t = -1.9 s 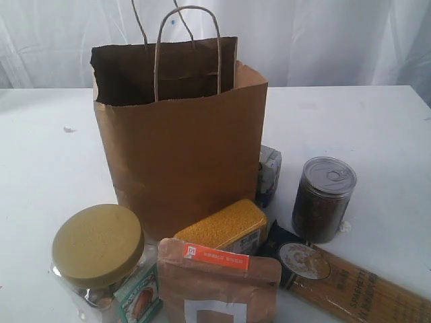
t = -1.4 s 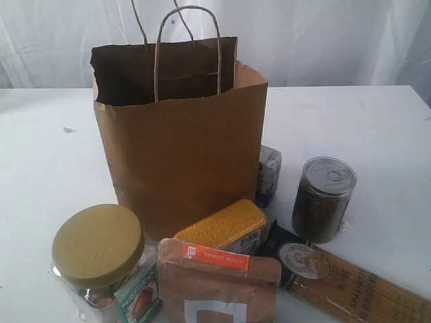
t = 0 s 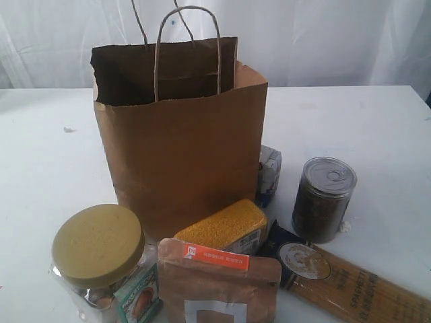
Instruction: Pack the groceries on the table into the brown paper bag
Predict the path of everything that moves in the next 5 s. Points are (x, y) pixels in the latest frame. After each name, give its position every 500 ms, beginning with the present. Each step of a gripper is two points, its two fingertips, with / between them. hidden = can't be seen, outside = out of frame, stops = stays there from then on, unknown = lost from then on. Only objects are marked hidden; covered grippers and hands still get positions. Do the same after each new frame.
robot's right gripper: outside outside (401, 263)/(402, 263) (391, 278)/(391, 278) (347, 246)/(347, 246) (352, 204)/(352, 204) (379, 179)/(385, 177) (323, 190)/(383, 170) (292, 193)/(345, 167) (292, 191)/(337, 168) (293, 193)/(331, 174)

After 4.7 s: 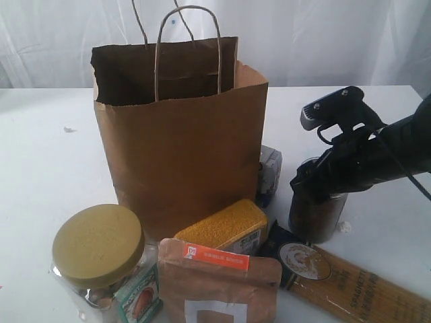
dark can with silver lid: (319, 200) (317, 200) (329, 167) (291, 91) (254, 15) (226, 10) (233, 2) (211, 17) (202, 45) (210, 71) (211, 78)
robot's right gripper: (295, 189)/(333, 171) (295, 189)/(332, 168) (307, 156)/(349, 131) (317, 31)/(373, 19) outside outside outside outside outside (175, 20)/(215, 12) (175, 24)/(215, 17)

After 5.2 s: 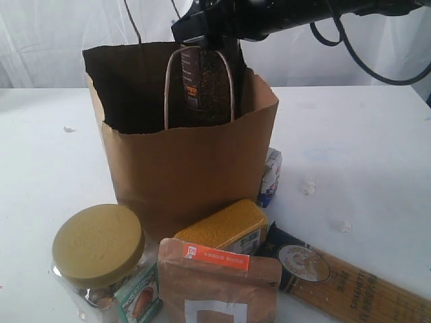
dark can with silver lid: (211, 81) (209, 112) hidden hidden hidden hidden hidden hidden hidden hidden hidden
brown paper bag: (182, 145) (183, 145) (177, 143) (168, 136) (172, 141) stops
robot's right gripper: (176, 32)/(215, 22) (178, 49)/(217, 37) (176, 52)/(216, 41) outside (275, 24)/outside (426, 75)/(426, 75) (416, 203)/(416, 203) outside outside outside outside

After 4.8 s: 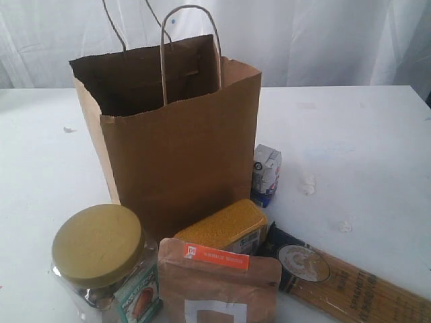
clear nut jar with gold lid: (106, 271) (106, 271) (106, 271) (106, 271) (106, 271) (106, 271) (109, 269) (124, 272) (124, 272) (114, 259) (75, 193)
brown pouch with orange label: (218, 288) (218, 288) (218, 288) (218, 288) (218, 288) (218, 288) (218, 288) (227, 286) stops
yellow grain pack: (222, 236) (222, 236) (222, 236) (222, 236) (222, 236) (222, 236) (222, 236) (227, 233) (228, 231) stops
robot's left gripper: outside outside (60, 196)/(113, 205) (72, 182)/(121, 203) (65, 195)/(82, 258) (84, 204)/(76, 287) (92, 202)/(90, 283) (119, 207)/(130, 283) (112, 216)/(123, 291) (106, 214)/(120, 286) (46, 207)/(75, 272)

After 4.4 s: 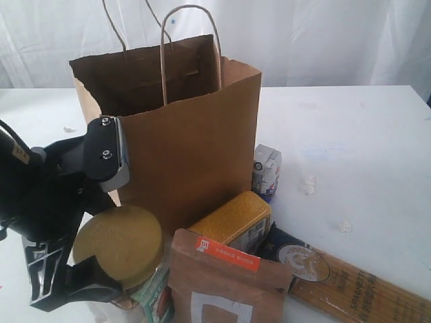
clear nut jar with gold lid: (122, 272) (83, 206) (43, 140) (25, 78) (87, 33) (119, 33) (128, 52) (132, 73) (134, 91) (133, 95) (136, 91)
robot's left gripper: (107, 214)/(120, 287) (65, 208)/(92, 272) outside/(12, 192) outside/(13, 7) outside outside outside outside/(134, 13) (93, 37)/(152, 69) (90, 45)/(150, 73) (93, 37)/(154, 65)

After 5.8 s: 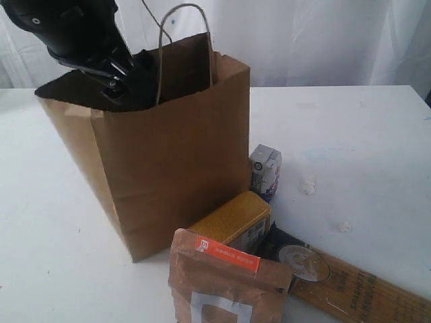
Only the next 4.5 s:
brown paper bag: (160, 143) (170, 141) stops
robot's left gripper: (102, 69)/(160, 100) (102, 71)/(160, 102) outside/(130, 23) outside outside outside outside outside outside outside
robot's right gripper: outside outside outside outside outside outside outside outside outside (429, 205)/(430, 205)

